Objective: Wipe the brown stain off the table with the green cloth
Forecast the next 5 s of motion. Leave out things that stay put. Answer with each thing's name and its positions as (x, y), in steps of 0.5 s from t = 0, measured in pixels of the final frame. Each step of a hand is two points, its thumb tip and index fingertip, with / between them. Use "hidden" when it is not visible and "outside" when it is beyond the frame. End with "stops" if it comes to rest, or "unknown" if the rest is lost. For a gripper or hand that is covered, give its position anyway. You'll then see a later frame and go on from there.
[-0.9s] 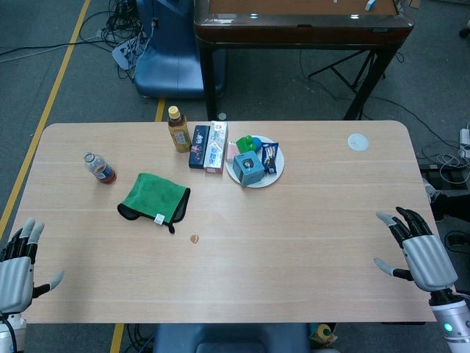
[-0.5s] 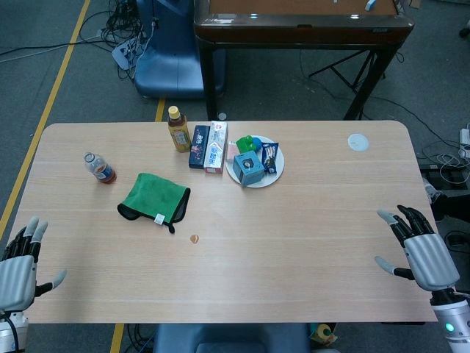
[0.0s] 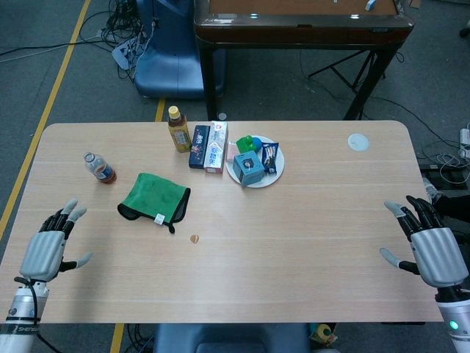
green cloth: (155, 200) (155, 200) (155, 200) (155, 200) (156, 203) (160, 208) (169, 228) (187, 242) (193, 242) (180, 236) (193, 239)
left robot hand: (91, 254)/(85, 209) (132, 238)/(141, 197) (151, 221)/(159, 182) (149, 210)/(156, 174) (150, 208)/(153, 182) (155, 210)/(156, 189) (165, 229)/(167, 208) (184, 243)/(188, 221) (189, 241)/(195, 222) (173, 236)/(181, 218) (186, 238)/(194, 220)
right robot hand: (380, 249)/(385, 202) (383, 251)/(388, 202) (389, 253)/(395, 205) (394, 255)/(402, 207) (395, 256)/(402, 208) (394, 256)/(401, 208) (394, 258)/(401, 209) (394, 259)/(401, 211) (397, 260)/(404, 212) (393, 259)/(400, 211) (396, 259)/(403, 211)

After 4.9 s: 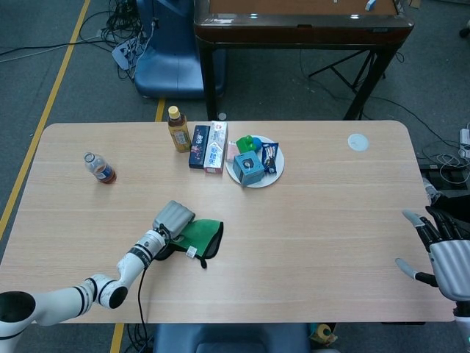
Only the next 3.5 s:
green cloth: (191, 239) (203, 241) (168, 217) (167, 199) stops
left robot hand: (184, 238)/(192, 220) (194, 239)/(203, 222) (158, 218)/(166, 200) (156, 203)/(162, 181) (162, 202)/(169, 160) (133, 225)/(137, 179) (90, 249)/(84, 201) (68, 272)/(55, 224)
right robot hand: (396, 259)/(403, 211) (397, 260)/(405, 211) (393, 258)/(400, 210) (395, 259)/(403, 210) (397, 260)/(405, 212) (389, 258)/(394, 211) (377, 259)/(377, 212) (363, 263)/(360, 216)

